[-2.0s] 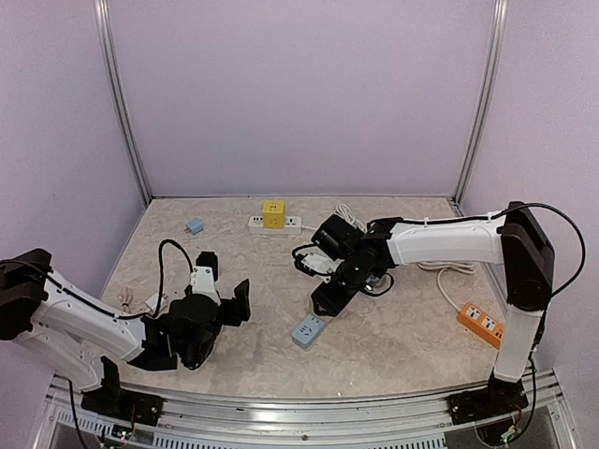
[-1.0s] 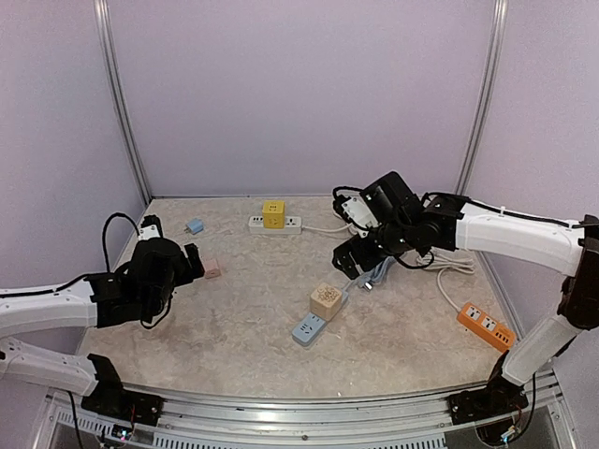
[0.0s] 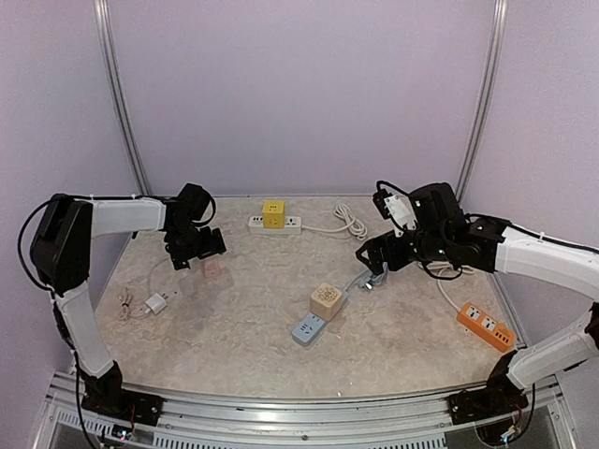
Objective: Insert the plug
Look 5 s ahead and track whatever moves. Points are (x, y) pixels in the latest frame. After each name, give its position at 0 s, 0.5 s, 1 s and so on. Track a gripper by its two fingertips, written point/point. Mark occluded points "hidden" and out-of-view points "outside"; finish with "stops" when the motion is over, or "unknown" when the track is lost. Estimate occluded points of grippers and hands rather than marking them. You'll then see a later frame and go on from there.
pink plug adapter: (212, 268) (212, 269) (212, 270) (219, 264) (239, 235) (265, 215) (276, 207) (286, 208) (293, 209) (304, 213) (317, 224)
robot's left gripper: (190, 265)/(221, 253) (199, 267)/(228, 259) (203, 272)/(222, 268) (210, 271)/(224, 268) (236, 236)/(250, 230) (260, 215)/(274, 208) (271, 209)/(284, 201) (280, 209)/(293, 200) (289, 211)/(300, 203) (303, 214)/(313, 204) (317, 224)/(325, 215)
robot's right gripper: (358, 254)/(389, 240) (361, 247)/(392, 233) (363, 254)/(393, 241) (355, 253)/(382, 239) (338, 252)/(362, 236) (335, 250)/(359, 232) (331, 245)/(357, 226) (318, 248)/(343, 228) (318, 243)/(344, 222) (320, 242)/(346, 221) (314, 241)/(341, 221)

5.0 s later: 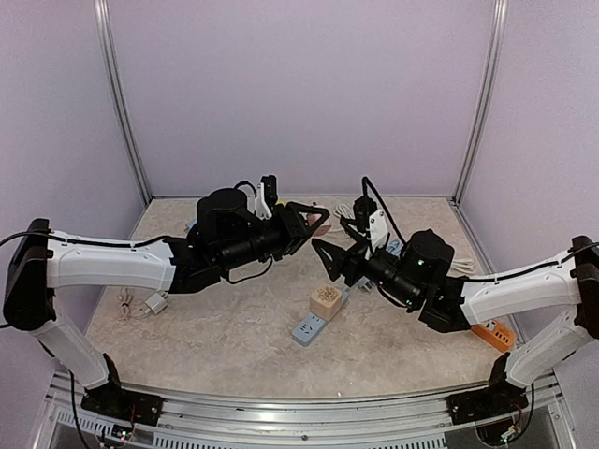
pink plug adapter: (318, 224) (324, 219) (325, 219) (333, 210) (387, 198) (415, 208) (410, 215) (412, 215) (416, 209) (389, 226) (355, 244)
blue power strip: (320, 317) (320, 317) (320, 317) (320, 317) (320, 317) (320, 317) (320, 317) (320, 311) (308, 298) (311, 292) (312, 293)
beige cube adapter: (326, 300) (326, 300) (326, 300) (326, 300) (326, 300) (326, 300) (326, 300) (328, 299) hidden hidden (314, 272)
robot's left gripper: (318, 224)/(327, 214) (324, 220)/(330, 210) (327, 224)/(333, 214) (322, 231)/(335, 210) (275, 231)/(299, 213) (267, 299)/(302, 306) (286, 320)/(318, 338) (306, 323)/(323, 332) (298, 310)/(314, 313) (300, 300)/(318, 300) (292, 309)/(319, 310)
robot's right gripper: (313, 242)/(340, 222) (316, 232)/(341, 217) (319, 230)/(333, 221) (322, 229)/(331, 224) (381, 208)/(390, 205) (410, 217)/(420, 215) (403, 225)/(413, 222) (408, 224)/(418, 222) (414, 217)/(424, 215) (389, 230)/(399, 228) (355, 246)/(363, 245)

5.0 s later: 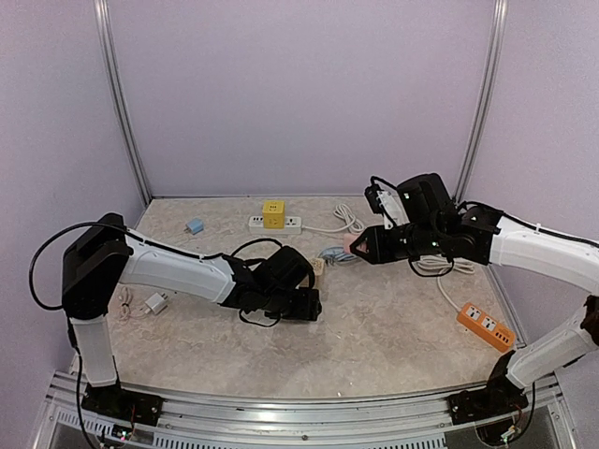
pink plug adapter: (354, 244) (355, 247) (349, 265) (329, 286) (321, 297) stops
robot's left gripper: (294, 309)/(320, 310) (314, 303)/(338, 304) (290, 302)/(315, 304) (250, 286)/(284, 287) (227, 278)/(261, 276) (212, 279)/(248, 276) (209, 275)/(246, 272) (206, 273)/(243, 272) (201, 273)/(238, 271) (185, 275)/(222, 270) (175, 279)/(212, 272)
robot's right gripper: (353, 247)/(362, 246) (364, 239)/(373, 240) (348, 269)/(356, 270) (324, 284)/(333, 285) (314, 295)/(324, 295) (316, 300)/(326, 301) (316, 299)/(326, 300) (316, 299)/(326, 300) (319, 296)/(329, 297) stops

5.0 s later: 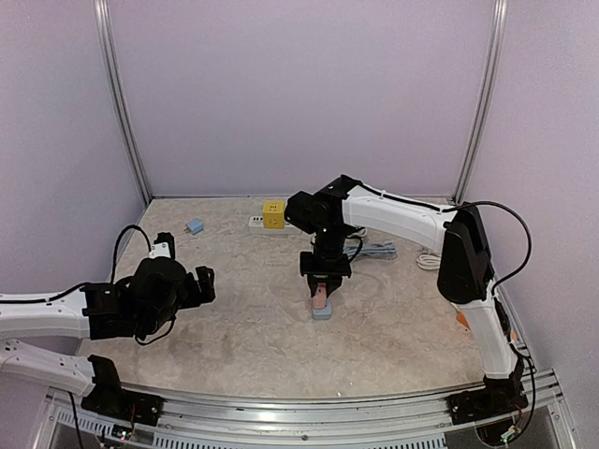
beige cube adapter: hidden hidden hidden hidden hidden (322, 272) (322, 272) hidden (316, 268) (297, 265) hidden
robot's left gripper: (175, 279)/(212, 272) (173, 283)/(210, 275) (172, 283)/(209, 274) (171, 284)/(208, 275) (170, 283)/(207, 274) (229, 284)/(270, 293) (318, 278)/(361, 289) (298, 300)/(338, 312) (288, 306)/(326, 317) (252, 296)/(289, 304) (234, 280)/(270, 286)
robot's right gripper: (315, 295)/(326, 295) (314, 298)/(325, 298) (316, 298)/(326, 298) (313, 296)/(335, 296) (299, 268)/(333, 269) (357, 236)/(401, 243) (370, 235)/(414, 239) (385, 221)/(426, 227) (383, 219)/(423, 224) (377, 222)/(418, 226) (375, 225)/(416, 228)

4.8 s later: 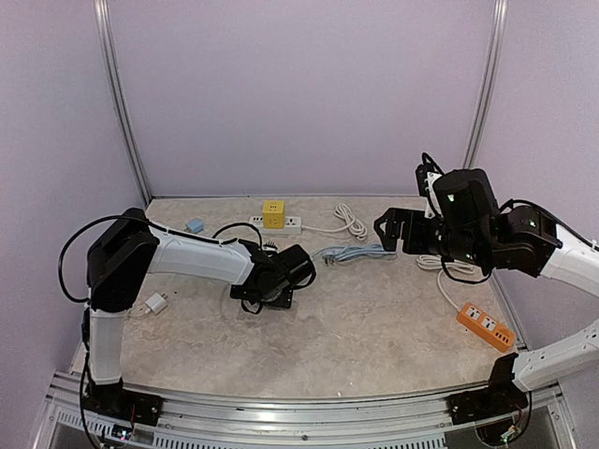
blue power strip: hidden (279, 265) (272, 255) (272, 254) (271, 254) (271, 254) (271, 254) (271, 254) (271, 254) hidden hidden
orange power strip: (486, 326) (486, 326) (486, 326) (486, 326) (486, 326) (486, 326) (484, 328) (477, 331) (447, 336) (419, 319) (390, 302)
robot's left gripper: (242, 287)/(278, 294) (227, 273)/(262, 278) (220, 261)/(253, 263) (215, 262)/(249, 263) (224, 281)/(263, 285) (215, 286)/(255, 289) (210, 288)/(249, 291) (210, 288)/(249, 291) (216, 287)/(255, 290) (223, 288)/(262, 292) (258, 278)/(295, 290)
robot's right gripper: (376, 224)/(416, 227) (375, 225)/(416, 229) (387, 242)/(427, 244) (394, 269)/(433, 271) (420, 289)/(460, 290) (455, 292)/(489, 306) (462, 296)/(492, 315) (455, 299)/(482, 319) (427, 306)/(453, 326) (374, 302)/(405, 316) (356, 262)/(389, 270)

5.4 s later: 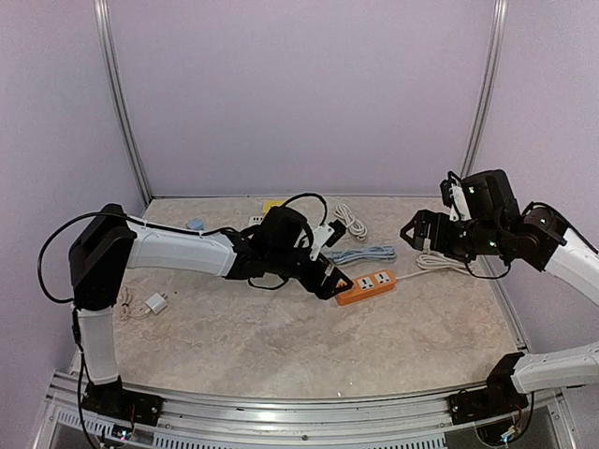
orange power strip: (364, 286) (365, 287) (366, 288) (357, 294) (336, 306) (318, 313) (308, 316) (299, 315) (288, 312) (278, 308) (274, 307)
robot's left gripper: (329, 266)/(351, 286) (340, 279)/(360, 301) (341, 291)/(352, 305) (334, 298)/(342, 309) (310, 311)/(318, 323) (291, 315)/(299, 328) (283, 319)/(291, 333) (275, 319)/(284, 333) (260, 311)/(270, 325) (241, 298)/(263, 328) (230, 292)/(253, 321)
robot's right gripper: (402, 232)/(436, 243) (417, 233)/(451, 244) (416, 237)/(449, 247) (410, 238)/(444, 246) (400, 238)/(434, 245) (395, 244)/(430, 250) (385, 263)/(419, 268) (361, 273)/(391, 275) (344, 278)/(372, 278) (339, 280)/(366, 279) (333, 286)/(360, 283)

